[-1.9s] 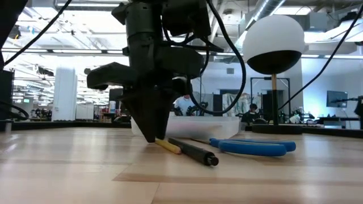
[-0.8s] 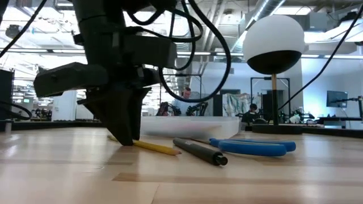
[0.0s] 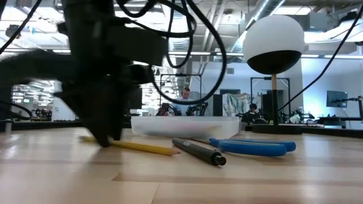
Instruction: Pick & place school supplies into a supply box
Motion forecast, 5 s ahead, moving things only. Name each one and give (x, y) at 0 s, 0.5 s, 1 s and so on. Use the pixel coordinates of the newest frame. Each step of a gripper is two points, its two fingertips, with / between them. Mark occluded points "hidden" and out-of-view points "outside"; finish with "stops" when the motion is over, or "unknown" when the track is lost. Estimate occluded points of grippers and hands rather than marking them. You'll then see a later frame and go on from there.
yellow pencil: (128, 146) (115, 144) (115, 144) (115, 144) (115, 144) (115, 144) (115, 143) (119, 143) (129, 143) (139, 143) (145, 142)
black pen: (198, 151) (198, 151) (198, 151) (198, 151) (198, 151) (201, 151) (211, 151) (220, 151) stops
robot's left gripper: (110, 143)/(98, 148) (94, 141)/(81, 146) (75, 132)/(62, 137) (61, 146)/(47, 152) (57, 143)/(44, 148) (58, 149)/(45, 153) (52, 151)/(50, 151) (55, 151)/(53, 152) (58, 144)/(58, 144) (78, 99)/(78, 99) (74, 105)/(74, 105)
robot's right gripper: outside outside outside outside outside outside outside outside outside outside outside/(260, 3)

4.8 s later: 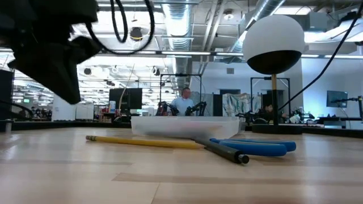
yellow pencil: (145, 142) (145, 142) (145, 142) (145, 142) (142, 142) (136, 142) (127, 127) (147, 110) (176, 117) (188, 129) (187, 130)
black pen: (220, 151) (220, 151) (220, 151) (220, 151) (223, 151) (229, 150) stops
blue-handled scissors: (241, 146) (241, 146) (241, 146) (241, 146) (243, 145) (247, 145) stops
robot's left gripper: (77, 104)/(77, 104) (52, 103)/(52, 103) (27, 65)/(27, 65) (21, 57)/(21, 57) (19, 56)/(19, 56) (19, 55)/(19, 55) (17, 55)/(17, 55) (15, 56)/(15, 56) (11, 57)/(11, 57) (11, 57)/(11, 57) outside
robot's right gripper: outside (183, 45)/(184, 49) (152, 104)/(157, 105) (161, 115)/(165, 116) (163, 150)/(167, 148) (174, 159)/(175, 158) (162, 134)/(162, 133) (167, 106)/(167, 106) (198, 108)/(198, 108) (200, 112)/(204, 108) (202, 63)/(208, 58)

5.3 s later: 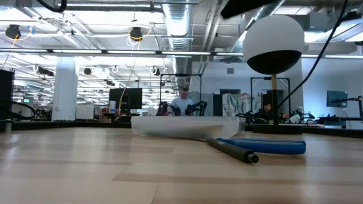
robot's left gripper: outside outside outside outside outside (194, 79)/(194, 79) (238, 124)/(238, 124) (235, 126)/(227, 134) (231, 132)/(220, 141) (224, 137)/(214, 143) (222, 159)/(213, 166)
robot's right gripper: (221, 20)/(225, 18) outside outside outside outside outside outside outside outside outside outside

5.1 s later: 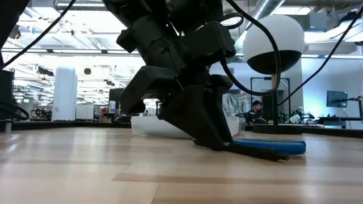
black pen: (239, 149) (235, 147) (225, 148) (220, 148) (185, 130) (191, 111) (192, 105) (181, 124) (177, 131) stops
blue-handled scissors: (248, 145) (255, 144) stops
robot's left gripper: (218, 162)/(208, 169) (199, 174)/(196, 176) (182, 180)/(180, 181) (179, 175)/(178, 177) (171, 132)/(169, 133) (187, 106)/(187, 107) (190, 103)/(189, 104) (188, 105)/(188, 109) (168, 92)/(167, 97) (90, 61)/(79, 66) outside
robot's right gripper: outside outside outside outside outside outside outside outside outside (286, 90)/(282, 86) (291, 110)/(287, 105)

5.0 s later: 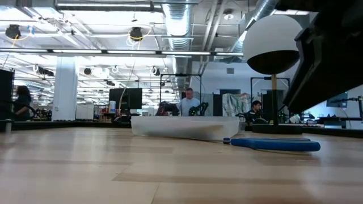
blue-handled scissors: (256, 144) (253, 144) (253, 144) (277, 151) (334, 164) (329, 164) (314, 160) (286, 151) (285, 150) (289, 150) (285, 148)
robot's right gripper: (291, 110)/(287, 105) (293, 118)/(289, 111) (288, 143)/(284, 135) (319, 154)/(310, 146) (346, 122)/(327, 117) (341, 148)/(312, 137) (326, 154)/(308, 147) (306, 143)/(298, 138) (339, 116)/(317, 111) (342, 151)/(320, 142) (333, 155)/(318, 148)

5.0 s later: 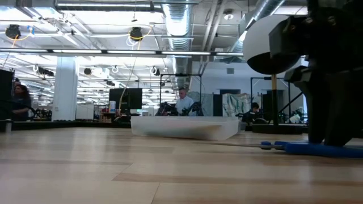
blue-handled scissors: (285, 148) (285, 149) (285, 149) (285, 148) (272, 138) (246, 113) (204, 97) (191, 98) (191, 100) (195, 109) (199, 120)
robot's right gripper: (333, 155)/(318, 148) (343, 162)/(317, 149) (333, 158)/(322, 153) (329, 157)/(320, 152) (308, 147)/(302, 142) (275, 127)/(272, 124) (211, 94)/(213, 93) (202, 102)/(206, 102) (202, 102)/(206, 102) (204, 104)/(211, 104) (209, 100)/(215, 96)

